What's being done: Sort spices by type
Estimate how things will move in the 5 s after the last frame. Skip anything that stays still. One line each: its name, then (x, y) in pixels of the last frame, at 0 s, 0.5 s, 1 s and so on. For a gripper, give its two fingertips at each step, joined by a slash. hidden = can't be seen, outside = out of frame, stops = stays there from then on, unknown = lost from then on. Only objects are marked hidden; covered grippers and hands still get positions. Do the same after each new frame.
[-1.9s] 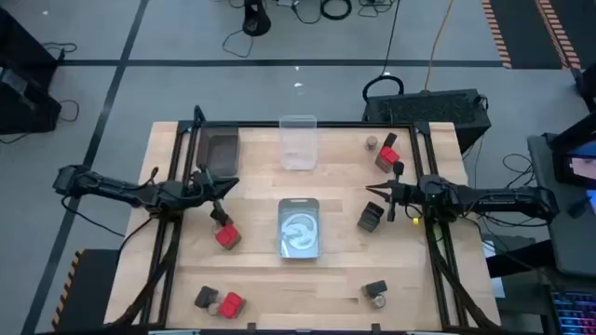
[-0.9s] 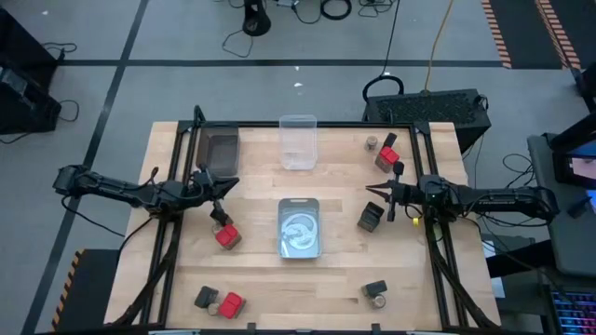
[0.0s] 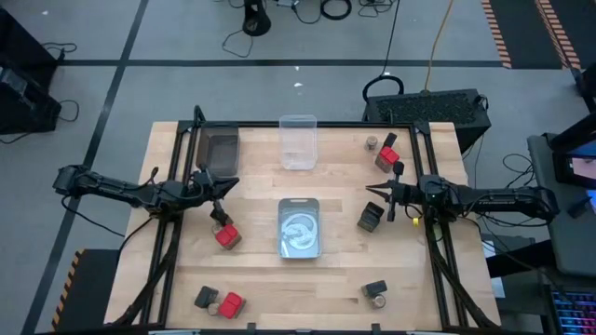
robot's left gripper: (240, 180)/(240, 180) (240, 180)/(240, 180) (240, 180)/(240, 180) (240, 182)/(241, 182) (244, 195)/(244, 196) (247, 191)/(247, 191) (254, 193)/(254, 194) (256, 185)/(256, 186) (267, 158)/(267, 158) (281, 182)/(281, 182) (259, 215)/(259, 215)
robot's right gripper: (366, 188)/(366, 188) (366, 188)/(366, 188) (366, 188)/(366, 188) (366, 182)/(366, 182) (369, 185)/(369, 185) (340, 213)/(340, 213) (330, 211)/(330, 211) (329, 206)/(329, 206) (333, 195)/(333, 195) (332, 189)/(332, 189) (332, 204)/(332, 204)

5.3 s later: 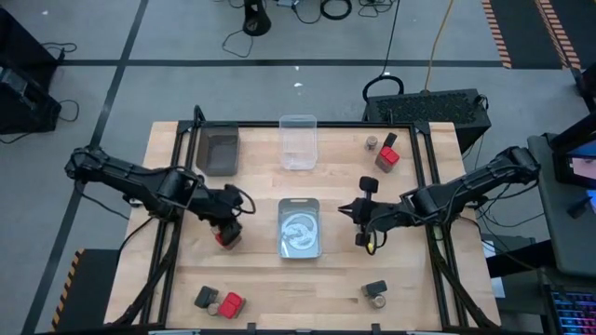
robot's left gripper: (242, 228)/(242, 228) (227, 237)/(227, 237) (232, 236)/(232, 236) (230, 235)/(234, 242) (222, 223)/(231, 237) stops

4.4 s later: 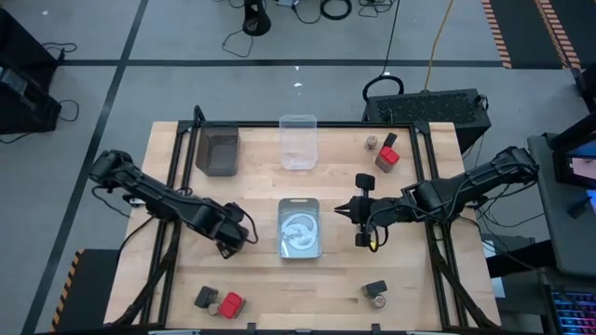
red-capped spice jar: hidden hidden hidden hidden hidden hidden hidden hidden (240, 158) (226, 131) (225, 131)
robot's left gripper: (220, 224)/(229, 239) (222, 226)/(231, 239) (221, 227)/(231, 241) (222, 230)/(231, 244) (223, 231)/(231, 243) (227, 234)/(233, 246) (242, 214)/(248, 228) (248, 173)/(251, 189) (236, 145)/(238, 159) (221, 115)/(225, 128) (222, 123)/(224, 136)
robot's right gripper: (335, 210)/(335, 210) (335, 210)/(335, 210) (335, 210)/(335, 210) (335, 210)/(335, 210) (335, 210)/(335, 210) (335, 210)/(335, 210) (335, 210)/(335, 210) (335, 209)/(335, 209) (329, 205)/(329, 205) (325, 191)/(325, 191) (324, 188)/(324, 188)

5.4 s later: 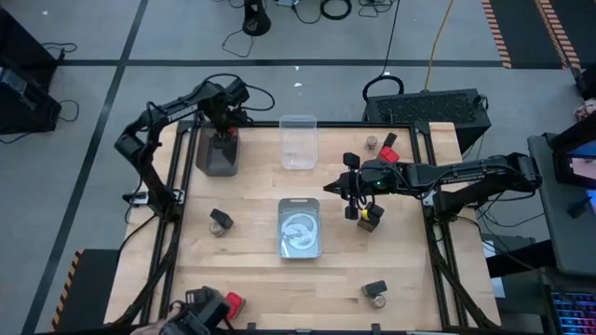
robot's left gripper: (224, 127)/(224, 139) (229, 129)/(229, 141) (226, 126)/(227, 139) (225, 126)/(226, 140) (233, 129)/(236, 143) (256, 161)/(257, 176) (271, 199)/(268, 215) (283, 213)/(278, 232) (281, 233)/(274, 253) (277, 239)/(270, 260) (281, 209)/(279, 229)
robot's right gripper: (324, 189)/(324, 189) (324, 189)/(324, 189) (325, 189)/(325, 189) (325, 189)/(325, 189) (324, 189)/(324, 189) (324, 194)/(324, 194) (328, 208)/(328, 208) (331, 226)/(330, 226) (332, 243)/(330, 234) (331, 250)/(330, 238) (335, 226)/(336, 215)

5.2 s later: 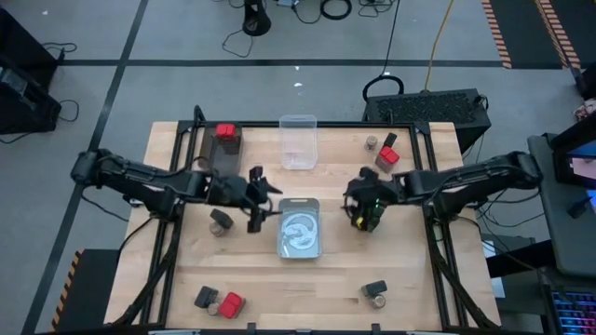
red-capped spice jar: (386, 159) hidden hidden (386, 159) (386, 159) (386, 159) (385, 160) (376, 164) (362, 175) (348, 196) (335, 217)
robot's left gripper: (284, 192)/(284, 211) (289, 179)/(287, 197) (290, 180)/(287, 199) (290, 182)/(286, 201) (288, 185)/(285, 203) (288, 185)/(285, 203) (288, 185)/(285, 203) (288, 185)/(285, 203) (291, 183)/(288, 201) (301, 179)/(300, 198) (322, 195)/(321, 213)
robot's right gripper: (342, 206)/(345, 195) (375, 174)/(382, 165) (387, 162)/(399, 150) (387, 166)/(400, 152) (384, 165)/(397, 152) (385, 165)/(397, 153) (388, 163)/(394, 156) (383, 171)/(389, 163) (360, 177)/(364, 167) (342, 199)/(343, 187) (341, 221)/(340, 208)

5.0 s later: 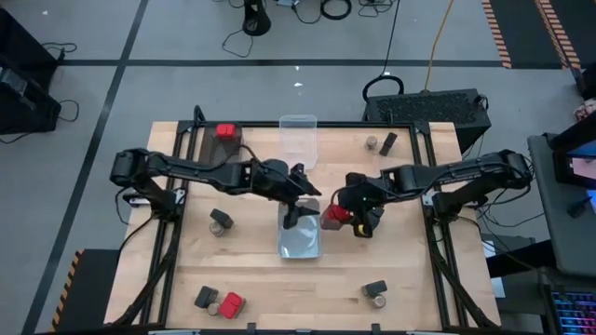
red-capped spice jar: (335, 217) (335, 216) (334, 216) (333, 216) (331, 215) (329, 215) (329, 215) (328, 215) (302, 196) (259, 163) (236, 141)
robot's left gripper: (322, 195)/(321, 213) (330, 203)/(330, 222) (333, 203)/(333, 222) (334, 200)/(334, 219) (333, 201)/(333, 220) (332, 201)/(333, 220) (332, 203)/(332, 218) (331, 203)/(331, 218) (309, 187)/(309, 203) (249, 145)/(254, 159) (233, 129)/(237, 142)
robot's right gripper: (341, 221)/(340, 208) (340, 221)/(338, 208) (339, 221)/(338, 208) (339, 221)/(338, 208) (336, 221)/(335, 208) (334, 220)/(333, 207) (334, 220)/(333, 206) (339, 221)/(336, 203) (353, 208)/(352, 191) (352, 212)/(352, 195) (347, 211)/(346, 194)

